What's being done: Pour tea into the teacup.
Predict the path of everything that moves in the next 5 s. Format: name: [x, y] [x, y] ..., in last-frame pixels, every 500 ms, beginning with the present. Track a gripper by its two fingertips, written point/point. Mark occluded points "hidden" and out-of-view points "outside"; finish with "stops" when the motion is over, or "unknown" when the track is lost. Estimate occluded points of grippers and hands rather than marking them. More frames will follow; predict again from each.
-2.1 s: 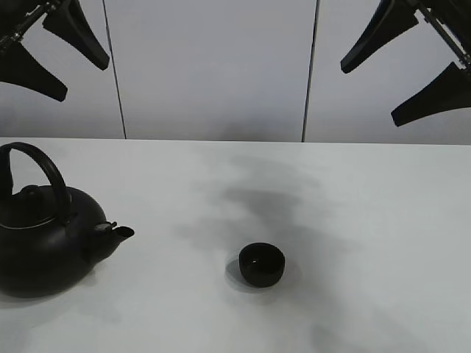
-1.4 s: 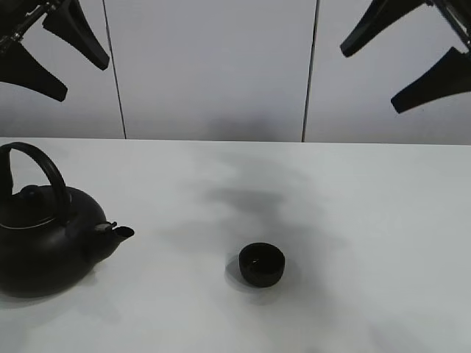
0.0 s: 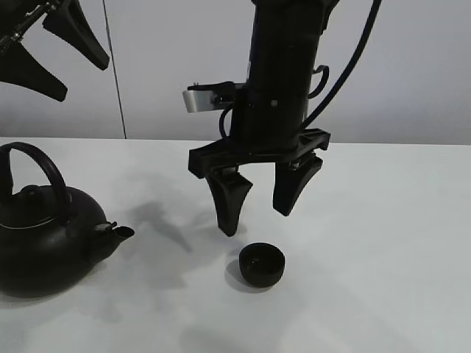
small black teacup: [262, 265] [262, 265] [262, 265] [252, 251] [218, 231] [180, 223] [180, 232] [180, 231] [180, 244] stops
right gripper: [230, 234]/[283, 214] [231, 258]/[282, 235] [234, 271]/[276, 253] [227, 258]/[263, 246] [191, 236]/[229, 227] [153, 227]/[192, 220] [154, 236]/[193, 228] [154, 236]/[193, 228] [155, 249]/[194, 240] [152, 249]/[198, 239] [166, 229]/[224, 218]

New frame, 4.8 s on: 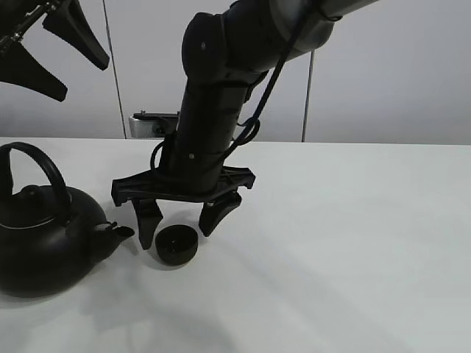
left gripper: [105, 66]/[63, 97] [105, 66]/[63, 97] [105, 66]/[63, 97] [105, 66]/[63, 97] [105, 66]/[63, 97] [105, 66]/[63, 97] [105, 66]/[63, 97] [105, 66]/[63, 97] [105, 65]/[63, 95] [101, 45]/[59, 72] [99, 32]/[56, 56]
right gripper: [146, 248]/[205, 235] [208, 190]/[261, 184] outside outside outside outside outside outside outside outside outside

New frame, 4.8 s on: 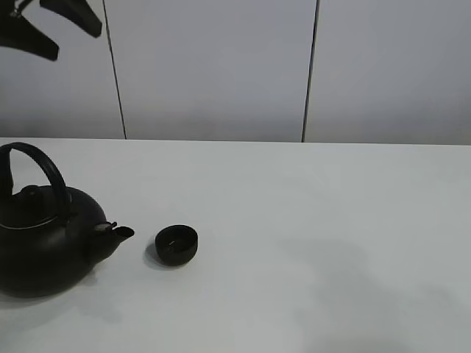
black teapot with arched handle: [44, 232] [44, 232] [44, 232] [44, 232] [44, 232] [44, 232] [44, 232] [44, 232] [44, 232] [45, 214] [47, 189]
left gripper: [99, 32]/[56, 56] outside outside outside outside outside outside outside [23, 176]/[12, 206] [20, 160]/[10, 188] [15, 136]/[6, 162]

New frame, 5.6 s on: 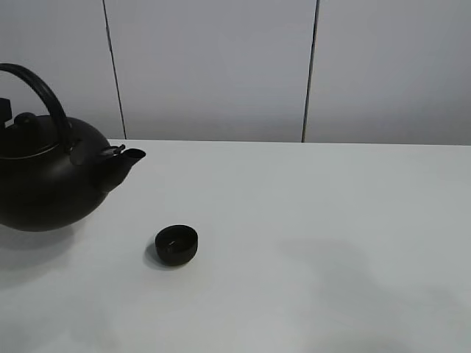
black teapot with arched handle: [49, 161] [87, 167] [91, 173] [88, 180] [83, 183] [85, 192] [76, 195] stops
left gripper: [10, 110]/[3, 132] [56, 111]/[43, 129] [63, 118]/[53, 135] [61, 126]/[56, 143] [60, 129]/[57, 149] [63, 139]/[55, 161] [58, 142]/[56, 169] [57, 142]/[57, 172] stops

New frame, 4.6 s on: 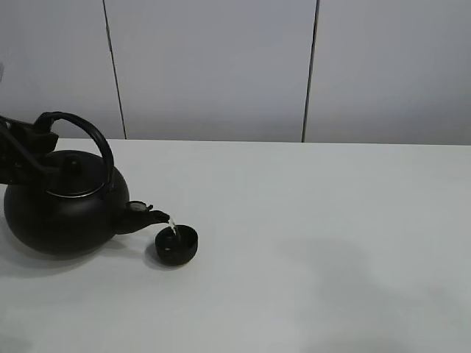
black teapot with arched handle: [73, 196] [73, 196] [74, 195] [69, 184] [53, 208] [44, 220] [43, 221] [40, 228] stops
left gripper: [57, 142]/[57, 176] [57, 142]/[57, 176] [56, 142]/[56, 172] [36, 140]/[41, 149] [17, 159]/[19, 172] [8, 168]/[8, 186] [7, 169]/[7, 191] [5, 180]/[5, 198] [7, 182]/[6, 202] [7, 189]/[5, 212] outside

